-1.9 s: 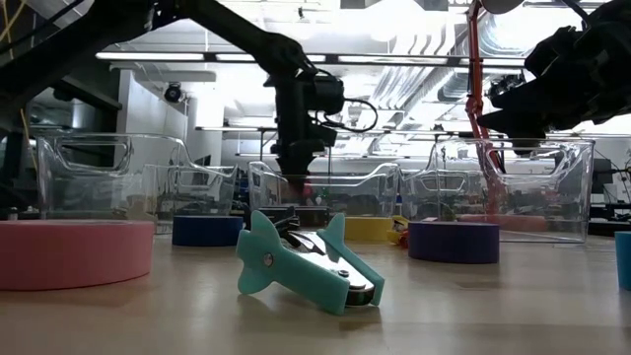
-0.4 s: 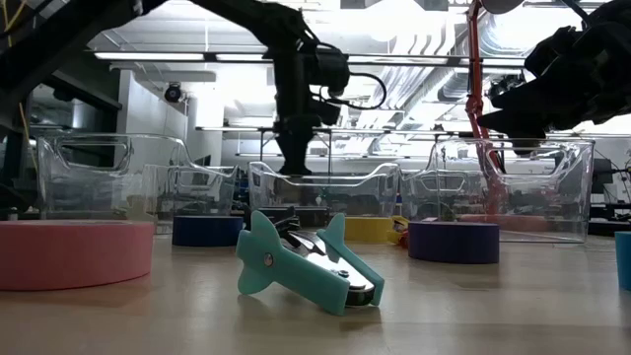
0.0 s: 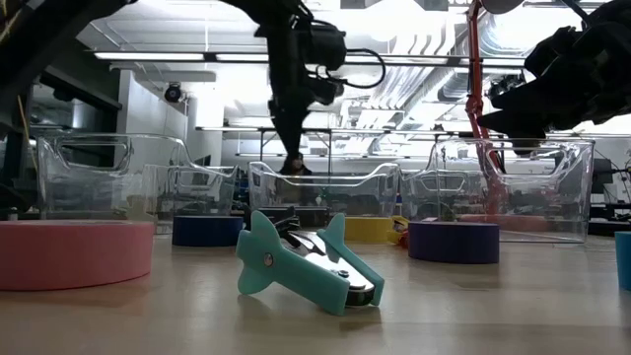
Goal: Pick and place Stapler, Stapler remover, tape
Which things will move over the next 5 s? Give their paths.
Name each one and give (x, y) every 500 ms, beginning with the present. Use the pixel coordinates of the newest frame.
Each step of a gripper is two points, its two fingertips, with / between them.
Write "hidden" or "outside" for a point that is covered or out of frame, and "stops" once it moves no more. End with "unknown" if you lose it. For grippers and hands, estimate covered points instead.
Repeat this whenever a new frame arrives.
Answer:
dark blue tape roll: (207, 231) (207, 231) (207, 231) (207, 231) (207, 231) (207, 231) (207, 231) (207, 231) (208, 231) (209, 230) (297, 113)
robot's left gripper: (289, 154)/(292, 154) (282, 131)/(283, 127) (285, 126)/(285, 121) (295, 119)/(294, 113) (317, 111)/(315, 103) (277, 124)/(271, 114) (233, 159)/(230, 153) (240, 193)/(221, 195) (245, 224)/(217, 231) (233, 234)/(229, 235) (311, 116)/(310, 117)

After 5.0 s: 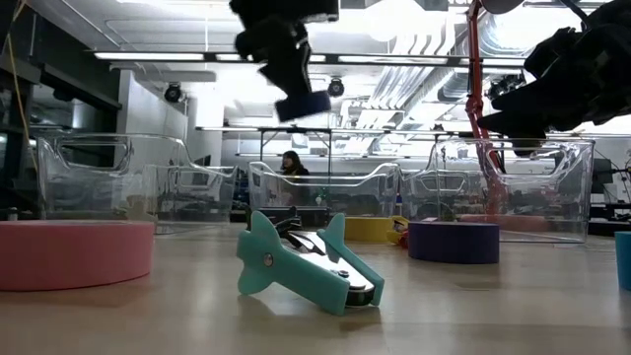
dark blue tape roll: (303, 106) hidden hidden hidden hidden hidden (404, 23) (420, 82) (433, 148) (447, 214) (450, 222)
robot's left gripper: (313, 112)/(313, 112) (350, 62)/(351, 61) (382, 24)/(383, 23) outside outside outside outside (298, 30)/(299, 28) (268, 35)/(269, 31) (266, 36)/(265, 31) (266, 33)/(264, 27)
robot's right gripper: (491, 107)/(478, 123) (490, 102)/(476, 119) (478, 32)/(467, 60) outside outside outside outside (420, 99)/(421, 102) (427, 173)/(430, 175) (430, 205)/(440, 210) (426, 183)/(439, 192)

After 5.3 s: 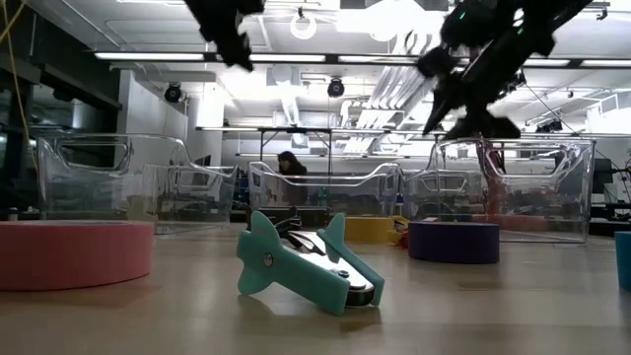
pink tape roll: (71, 254) (71, 254) (71, 254) (71, 254) (72, 248) (76, 231) (268, 91) hidden hidden hidden hidden
robot's left gripper: (251, 69)/(247, 62) (204, 109)/(200, 100) (172, 94)/(169, 75) (123, 169)/(129, 141) (95, 253)/(98, 238) (93, 267)/(89, 265) (262, 141)/(262, 138) outside outside outside outside
robot's right gripper: (423, 133)/(433, 144) (440, 30)/(443, 44) outside outside outside outside outside outside outside outside outside

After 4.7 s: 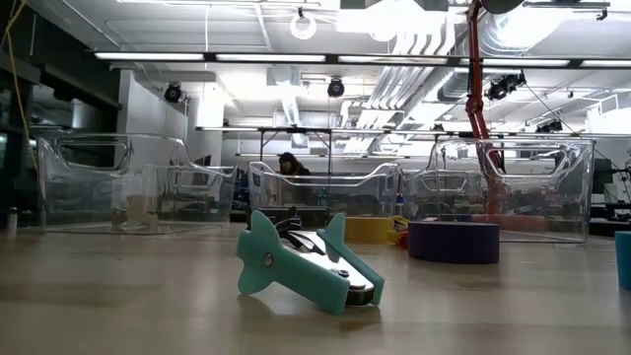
pink tape roll: hidden hidden (411, 3) (432, 67) (461, 154) (480, 197) (480, 211) stops
robot's left gripper: outside outside outside outside outside outside (319, 3)/outside (334, 77)/(349, 68) (334, 178)/(358, 169) (329, 213)/(355, 207) (327, 227)/(353, 222)
robot's right gripper: outside outside outside (427, 68)/(427, 71) (449, 152)/(449, 154) (476, 199)/(477, 201) (481, 196)/(482, 202) (477, 148)/(479, 156) (482, 104)/(485, 113) stops

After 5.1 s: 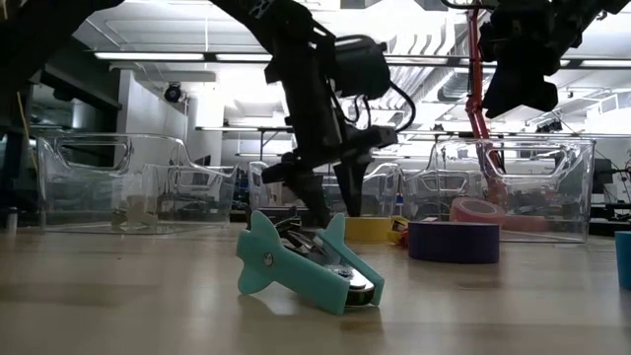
yellow tape roll: (367, 230) (361, 196) (356, 161) (350, 127) (408, 35) (422, 14) (429, 1) (443, 35) (458, 68) (472, 102) (478, 134)
robot's left gripper: (327, 228)/(354, 223) (307, 241)/(325, 240) (258, 240)/(262, 241) (343, 145)/(346, 143) (407, 54)/(410, 51) (420, 28)/(422, 25) (427, 7)/(430, 3) (426, 10)/(430, 4) (417, 32)/(425, 23) (348, 73)/(366, 60) (270, 44)/(282, 38)
robot's right gripper: (483, 108)/(486, 116) (483, 108)/(487, 116) (483, 108)/(487, 116) (471, 86)/(472, 97) (450, 4)/(442, 19) outside/(437, 21) outside outside (429, 16)/(427, 21) (453, 101)/(453, 104) (468, 176)/(469, 178)

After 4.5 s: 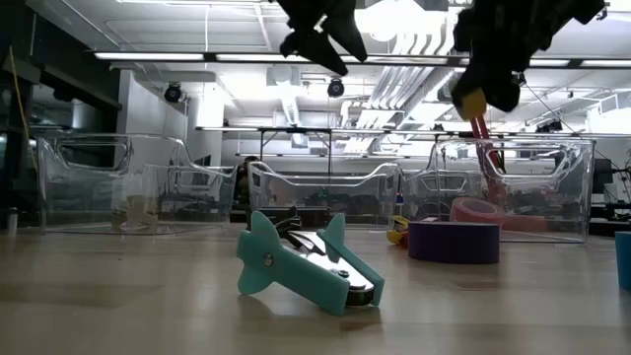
yellow tape roll: (472, 102) (478, 134) (484, 167) (490, 195) (503, 205) (529, 212) stops
robot's left gripper: (348, 73)/(366, 60) (270, 44)/(282, 38) (200, 16)/(205, 8) (181, 14)/outside (182, 13)/outside (179, 13)/outside (179, 12)/outside (177, 11)/outside (177, 11)/outside (176, 10)/outside (172, 10)/outside
robot's right gripper: (453, 101)/(453, 104) (468, 176)/(469, 178) (476, 188)/(479, 190) (476, 183)/(482, 191) (477, 162)/(486, 169) (535, 89)/(548, 98) (603, 54)/(627, 74) outside outside outside outside

